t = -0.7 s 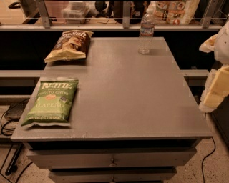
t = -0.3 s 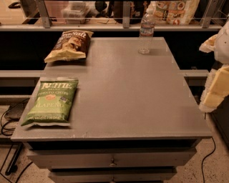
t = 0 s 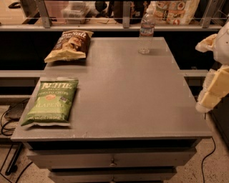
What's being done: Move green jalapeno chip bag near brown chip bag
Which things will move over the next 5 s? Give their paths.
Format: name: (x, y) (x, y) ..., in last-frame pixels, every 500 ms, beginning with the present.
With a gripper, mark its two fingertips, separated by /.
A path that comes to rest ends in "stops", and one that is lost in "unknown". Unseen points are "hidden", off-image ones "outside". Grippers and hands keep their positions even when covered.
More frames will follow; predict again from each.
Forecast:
robot gripper: (200, 109)/(197, 48) (171, 111)/(166, 47) (151, 113)/(147, 49) (135, 114)/(135, 52) (114, 118)/(121, 58) (91, 122)/(107, 67) (74, 126)/(93, 75) (58, 130)/(81, 82) (43, 134)/(68, 88) (38, 136)/(62, 96) (42, 125)/(57, 101)

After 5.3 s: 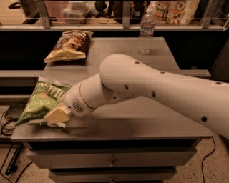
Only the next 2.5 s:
green jalapeno chip bag: (47, 104) (58, 93) (70, 72) (75, 67) (80, 62) (84, 59)
robot gripper: (47, 116)/(54, 104) (58, 101)/(65, 90) (73, 78)/(78, 69) (77, 73)/(83, 63) (82, 68)/(88, 56) (85, 64)/(91, 52)

